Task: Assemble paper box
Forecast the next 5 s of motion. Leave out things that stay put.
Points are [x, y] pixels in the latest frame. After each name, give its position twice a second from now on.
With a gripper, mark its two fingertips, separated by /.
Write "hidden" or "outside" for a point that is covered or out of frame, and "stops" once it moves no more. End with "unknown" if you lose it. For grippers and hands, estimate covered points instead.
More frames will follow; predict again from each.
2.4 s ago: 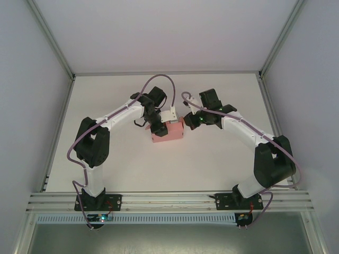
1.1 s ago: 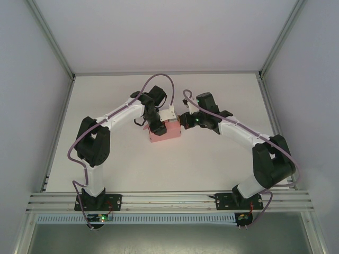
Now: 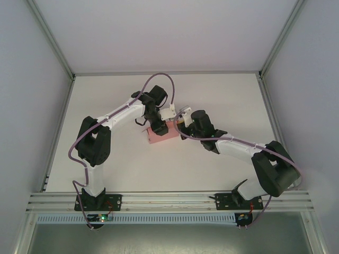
pink paper box: [163, 132] [161, 133] [162, 131] [162, 131] [161, 130] [161, 128] [161, 128] [163, 127] [166, 127] stops
robot's left gripper: [164, 124]/[166, 132] [165, 117]/[171, 131] [144, 113]/[155, 123] [140, 125]/[148, 129] [146, 123]/[147, 123] [146, 123]/[147, 123] [145, 122]/[146, 122] [147, 122]/[147, 122] [153, 121]/[153, 121] stops
robot's right gripper: [178, 123]/[178, 123] [178, 124]/[178, 124] [179, 123]/[179, 123] [178, 123]/[179, 123] [177, 123]/[177, 123] [178, 121]/[178, 121] [176, 121]/[177, 121] [176, 121]/[177, 121] [176, 118]/[187, 117] [175, 112]/[188, 113] [175, 115]/[185, 117]

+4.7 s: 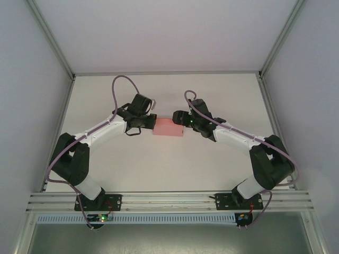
robot's left gripper: [154, 121]/[154, 121] [154, 123]/[158, 124] [150, 128]/[162, 130] [143, 123]/[157, 117] [152, 124]/[162, 116] [153, 125]/[160, 119] [154, 123]/[161, 120] [157, 121]/[161, 121] [158, 119]/[162, 120] [159, 118]/[162, 119] [159, 115]/[163, 116]
robot's right gripper: [175, 115]/[187, 117] [176, 114]/[184, 116] [177, 114]/[183, 116] [177, 114]/[183, 116] [176, 113]/[182, 116] [177, 114]/[182, 116] [177, 115]/[183, 117] [180, 116]/[183, 117] [182, 115]/[183, 115] [182, 114]/[183, 114] [182, 112]/[183, 112]

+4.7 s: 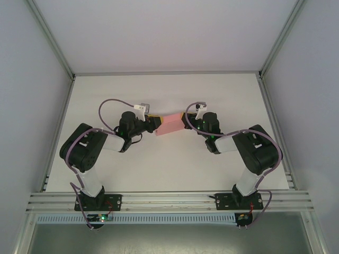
robot's left gripper: [159, 117]/[162, 118] [157, 115]/[164, 116] [151, 113]/[166, 114] [139, 105]/[156, 106] [124, 105]/[143, 104] [120, 114]/[140, 112] [119, 116]/[139, 114] stops
robot's right gripper: [182, 113]/[183, 113] [182, 112]/[183, 112] [176, 113]/[182, 115] [173, 105]/[186, 105] [163, 123]/[169, 106] [162, 130]/[162, 112] [162, 130]/[161, 119] [165, 127]/[164, 120] [167, 122]/[167, 115] [170, 130]/[171, 118] [170, 137]/[174, 119]

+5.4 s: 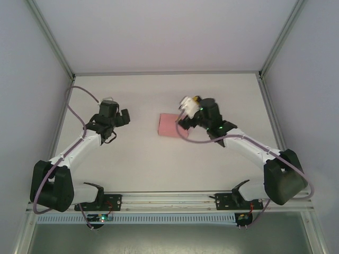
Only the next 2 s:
robot's left gripper: [106, 116]/[124, 112] [94, 117]/[112, 112] [96, 114]/[114, 111] [98, 120]/[116, 118] [100, 120]/[118, 118]
robot's right gripper: [178, 116]/[192, 101] [219, 108]/[237, 109] [221, 109]/[240, 110] [219, 114]/[237, 114] [221, 113]/[239, 113]

